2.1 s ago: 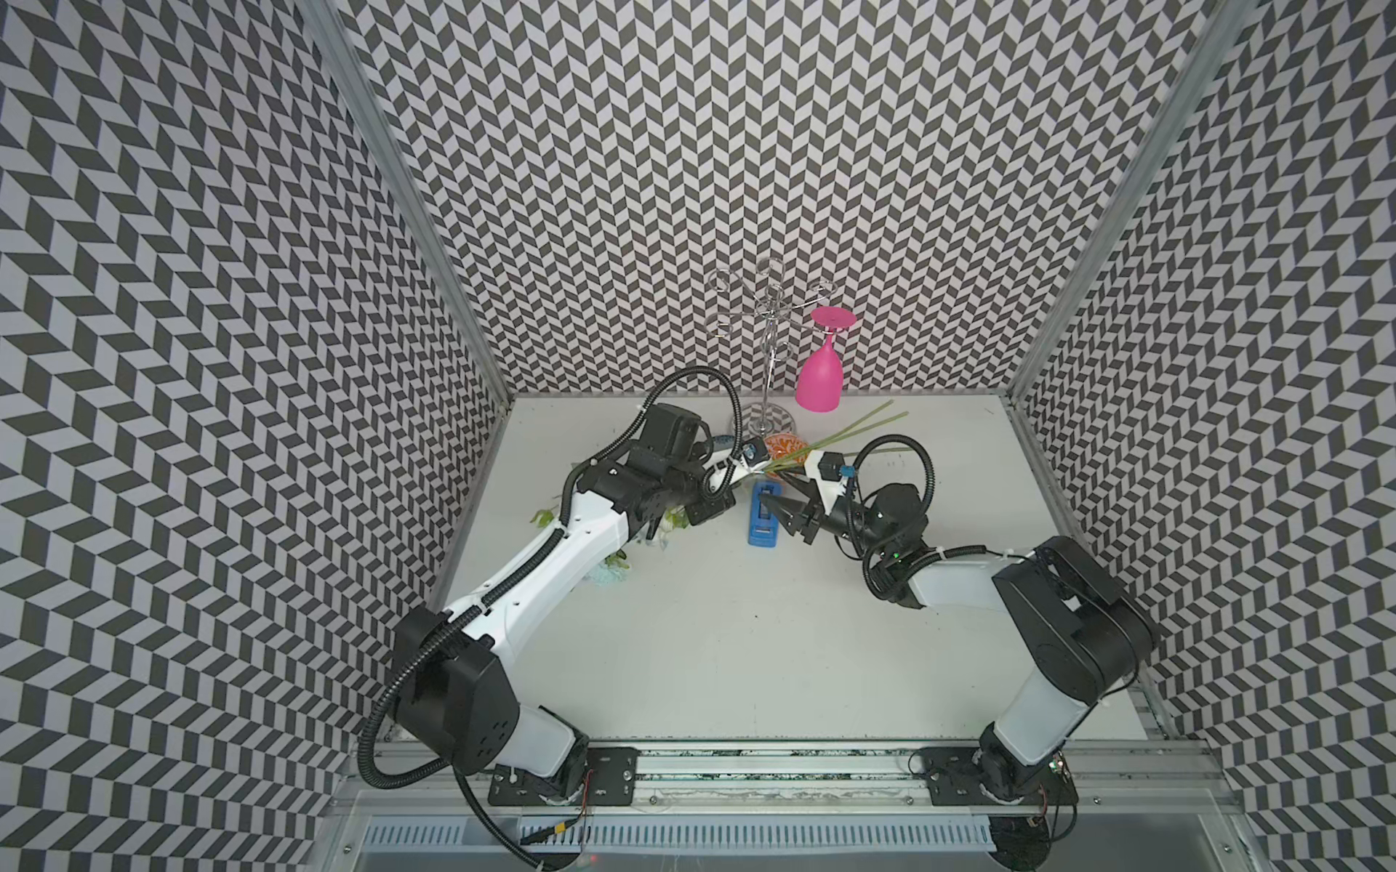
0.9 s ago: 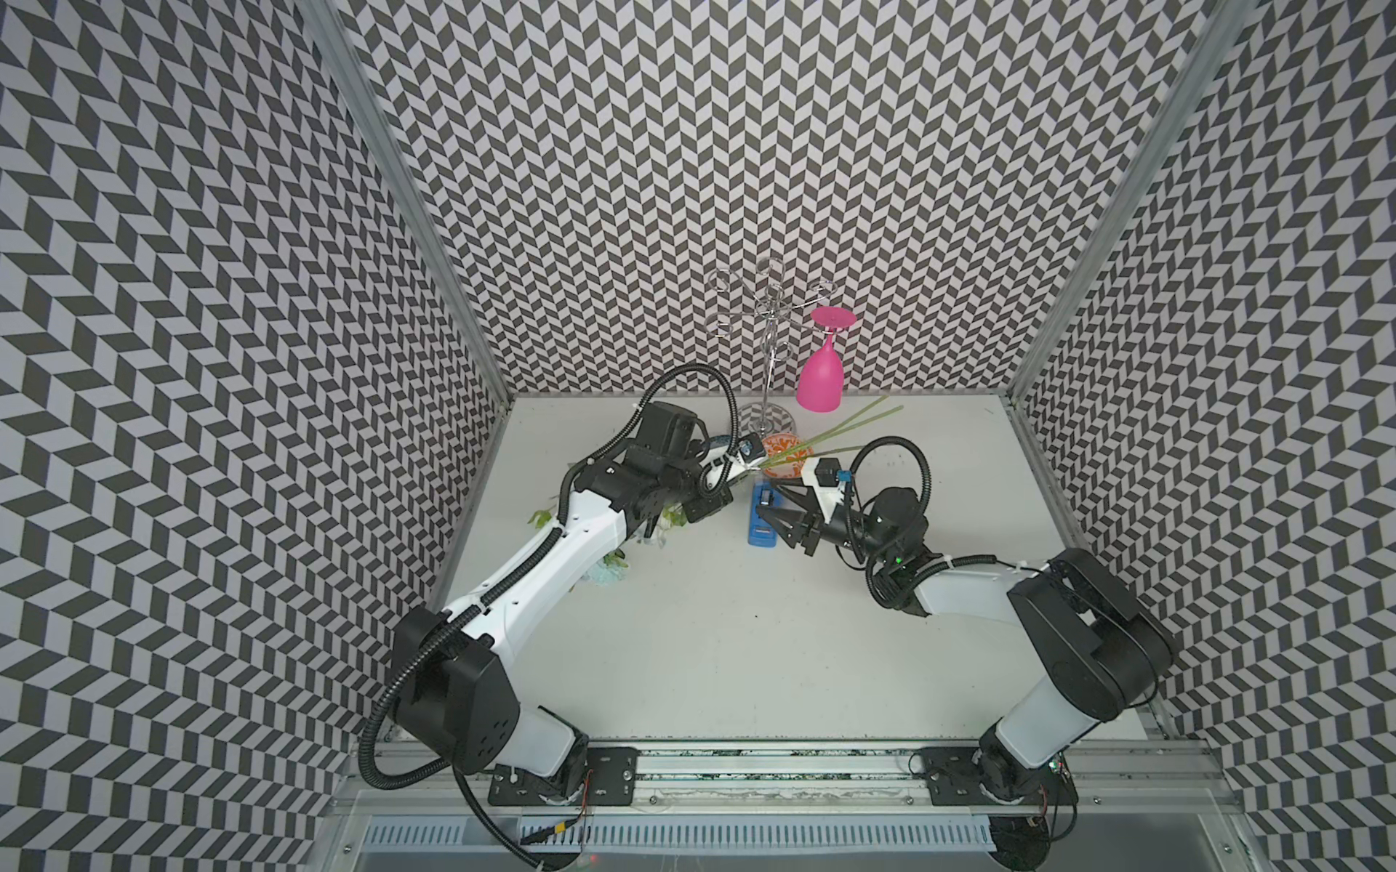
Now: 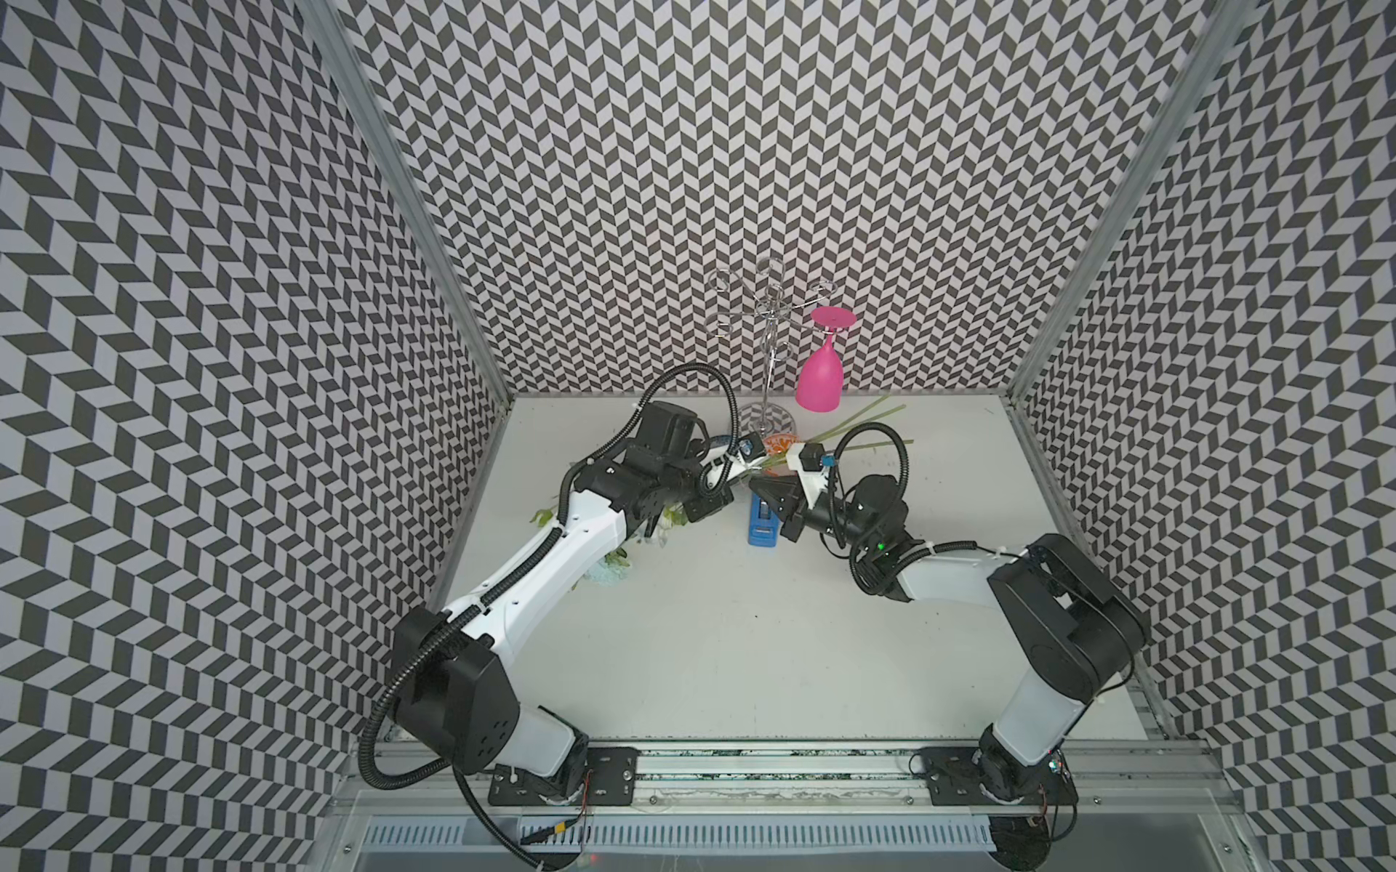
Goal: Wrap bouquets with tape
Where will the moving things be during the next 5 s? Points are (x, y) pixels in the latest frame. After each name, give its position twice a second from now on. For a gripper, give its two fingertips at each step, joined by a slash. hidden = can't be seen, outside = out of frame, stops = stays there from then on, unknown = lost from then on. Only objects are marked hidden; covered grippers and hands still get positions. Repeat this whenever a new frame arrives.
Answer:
robot's right gripper: (750, 482)/(751, 480) (752, 490)/(753, 489) (753, 491)/(755, 489) (760, 502)/(762, 499) (741, 505)/(747, 492) (744, 477)/(753, 461) (786, 520)/(799, 482) (773, 506)/(781, 474) (758, 492)/(762, 474) (751, 471)/(754, 457) (797, 482)/(804, 462)

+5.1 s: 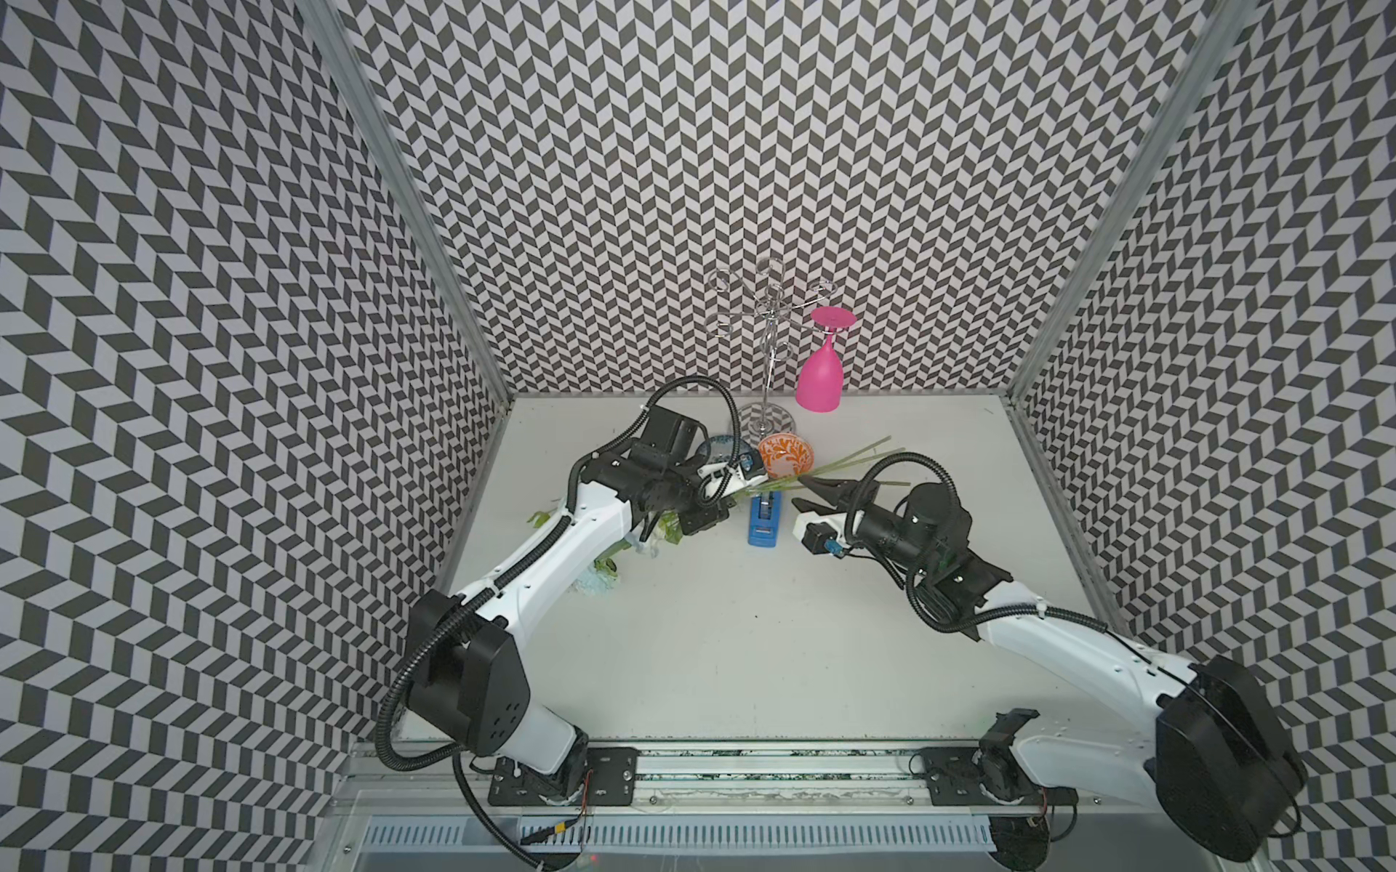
flower bouquet with green stems: (689, 508) (689, 508) (689, 510) (680, 509) (688, 512) (689, 512) (689, 512) (687, 512) (687, 517) (694, 548) (694, 569)
robot's left gripper: (732, 501)/(733, 504) (733, 501)/(734, 504) (732, 503)/(733, 505) (719, 502)/(720, 504) (731, 504)/(732, 507) (732, 506)/(733, 508) (731, 505)/(732, 508) (732, 504)/(733, 507) (735, 509)/(735, 512) (742, 551)/(743, 553) (738, 555)/(744, 576)
robot's right gripper: (793, 499)/(799, 479) (755, 503)/(757, 484) (751, 496)/(752, 479) (749, 486)/(748, 484) (766, 509)/(768, 480) (768, 518)/(774, 494) (748, 498)/(749, 480) (751, 486)/(751, 483) (764, 512)/(768, 485) (849, 474)/(876, 446) (872, 461)/(906, 439)

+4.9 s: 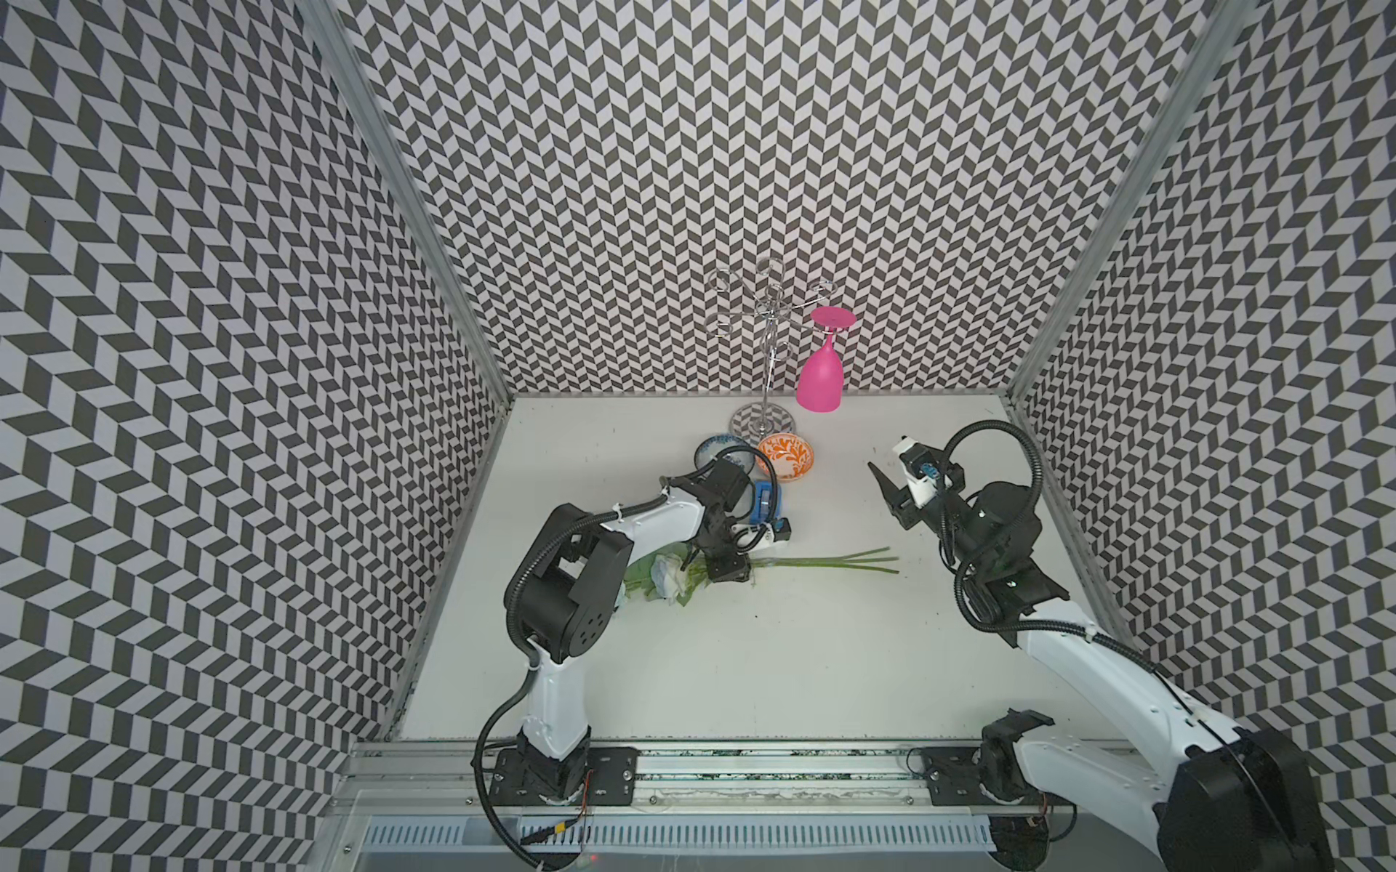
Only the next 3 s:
robot's left gripper: (741, 563)/(744, 580) (728, 473)/(750, 518) (542, 471)/(590, 468) (562, 473)/(617, 475) (563, 506)/(616, 506) (560, 503)/(615, 502) (563, 494)/(619, 494)
robot's right gripper: (871, 463)/(902, 440) (892, 452)/(935, 436) (928, 463)/(980, 468) (928, 493)/(982, 498) stops

